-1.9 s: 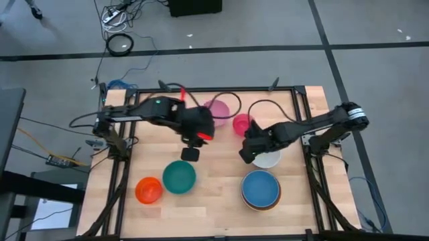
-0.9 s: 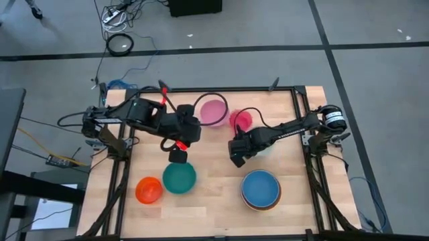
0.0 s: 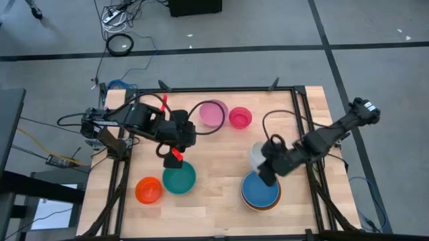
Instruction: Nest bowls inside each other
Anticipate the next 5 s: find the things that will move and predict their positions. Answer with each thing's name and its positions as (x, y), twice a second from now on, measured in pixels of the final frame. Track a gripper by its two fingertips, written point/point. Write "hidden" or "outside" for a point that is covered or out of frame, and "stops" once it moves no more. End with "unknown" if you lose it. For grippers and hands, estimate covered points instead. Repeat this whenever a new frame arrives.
white bowl: (265, 157) (261, 175) (259, 181) stops
teal bowl: (179, 177) (179, 177) (179, 177) (179, 177) (179, 177) (179, 177) (179, 177) (184, 175) (225, 163) (249, 168) (254, 173)
robot's left gripper: (190, 141)/(190, 145) (187, 147)/(186, 152) (183, 151)/(183, 156) (176, 164)/(175, 168) (177, 190)/(176, 194) (178, 192)/(177, 196) (178, 192)/(178, 195) (182, 192)/(182, 192) (228, 171)/(228, 171) (241, 185)/(241, 185) (246, 189)/(246, 190)
robot's right gripper: (258, 169)/(258, 169) (256, 191)/(257, 189) (260, 200)/(263, 193) (267, 167)/(271, 160) (267, 158)/(272, 152) (267, 159)/(272, 152) (267, 160)/(272, 153) (267, 159)/(271, 152) (266, 152)/(271, 146) (271, 145)/(277, 140) (271, 145)/(277, 140)

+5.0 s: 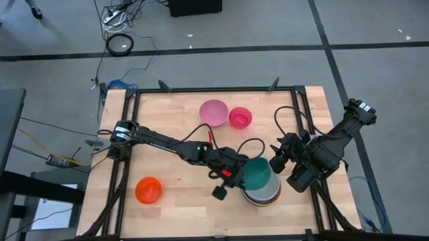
teal bowl: (254, 173) (260, 179) stops
light pink bowl: (214, 113) (214, 113) (214, 113) (214, 113) (214, 113) (214, 113) (214, 113) (214, 114) (228, 123) (248, 155) (254, 167)
robot's left gripper: (246, 189)/(246, 190) (248, 189)/(246, 192) (228, 155)/(227, 159) (207, 123)/(206, 126) (201, 117)/(200, 121) (205, 121)/(204, 126) (211, 125)/(209, 130) (210, 129)/(210, 129) (224, 140)/(224, 140) (241, 175)/(241, 175) (247, 184)/(247, 184)

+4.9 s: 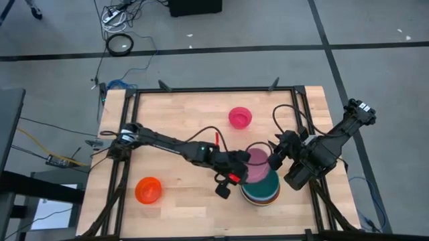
light pink bowl: (253, 165) (256, 172) (258, 176) stops
robot's left gripper: (247, 182)/(247, 182) (249, 185)/(248, 188) (251, 186)/(249, 190) (251, 190)/(249, 194) (242, 175)/(240, 178) (246, 177)/(244, 180) (242, 178)/(241, 182) (193, 166)/(192, 170) (173, 170)/(172, 174) (164, 164)/(164, 168) (167, 151)/(168, 156)
robot's right gripper: (269, 141)/(275, 136) (269, 140)/(275, 135) (269, 141)/(275, 135) (269, 141)/(275, 135) (269, 141)/(275, 135) (269, 141)/(275, 135) (269, 141)/(275, 135) (269, 142)/(275, 136) (269, 144)/(274, 139) (261, 129)/(266, 125) (252, 107)/(257, 103)

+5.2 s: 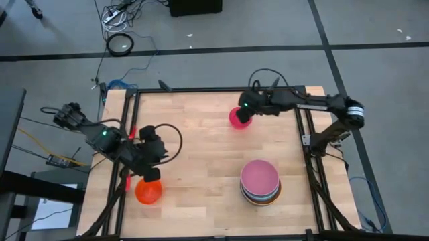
magenta bowl: (240, 118) (240, 118) (239, 118) (241, 123) (256, 143) (257, 154) (258, 166) (259, 177) stops
robot's left gripper: (168, 152)/(168, 156) (169, 154)/(169, 158) (171, 155)/(171, 159) (171, 155)/(171, 159) (171, 155)/(171, 159) (171, 155)/(171, 159) (171, 155)/(171, 159) (163, 166)/(163, 170) (161, 178)/(161, 182) (157, 185)/(157, 189) (157, 189)/(154, 192)
robot's right gripper: (247, 107)/(252, 104) (246, 116)/(250, 113) (247, 118)/(250, 115) (249, 115)/(249, 115) (262, 132)/(262, 132) (268, 162)/(268, 162) (267, 167)/(270, 163) (268, 152)/(271, 147) (265, 153)/(268, 148) stops

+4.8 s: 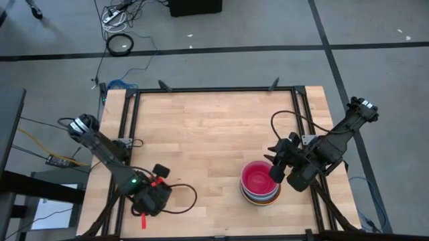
orange bowl: hidden hidden hidden hidden hidden (145, 187) (145, 187) (145, 186) (152, 182) (182, 165) (229, 152)
robot's left gripper: (162, 189)/(160, 193) (157, 193)/(157, 197) (160, 200)/(161, 204) (160, 197)/(161, 200) (160, 197)/(162, 200) (154, 193)/(156, 196) (153, 203)/(156, 207) (148, 193)/(152, 199) (156, 200)/(156, 201) (188, 176)/(188, 176) (228, 163)/(228, 163)
robot's right gripper: (264, 156)/(268, 150) (265, 157)/(268, 151) (265, 157)/(268, 151) (265, 157)/(268, 152) (265, 158)/(268, 152) (265, 159)/(268, 153) (265, 161)/(268, 155) (263, 163)/(266, 157) (263, 163)/(265, 158) (261, 156)/(264, 150) (263, 136)/(267, 131)

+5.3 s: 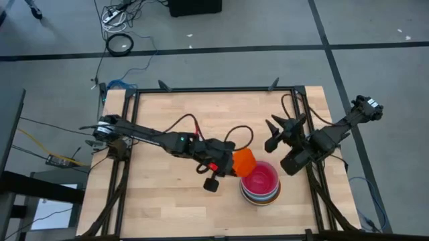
orange bowl: (243, 162) (255, 169) (257, 170) (259, 177) stops
robot's left gripper: (236, 175)/(236, 175) (249, 181)/(249, 181) (254, 176)/(253, 179) (253, 178)/(251, 182) (252, 176)/(250, 181) (240, 159)/(238, 165) (209, 115)/(208, 121) (171, 110)/(170, 116) (168, 120)/(167, 125) (172, 132)/(171, 137) (174, 137)/(173, 141)
robot's right gripper: (266, 121)/(271, 117) (267, 120)/(272, 116) (266, 122)/(271, 118) (266, 123)/(270, 119) (265, 125)/(269, 121) (249, 142)/(251, 136) (241, 125)/(239, 117) (280, 110)/(278, 102) (275, 119)/(274, 112) (267, 129)/(265, 123) (264, 137)/(262, 131)

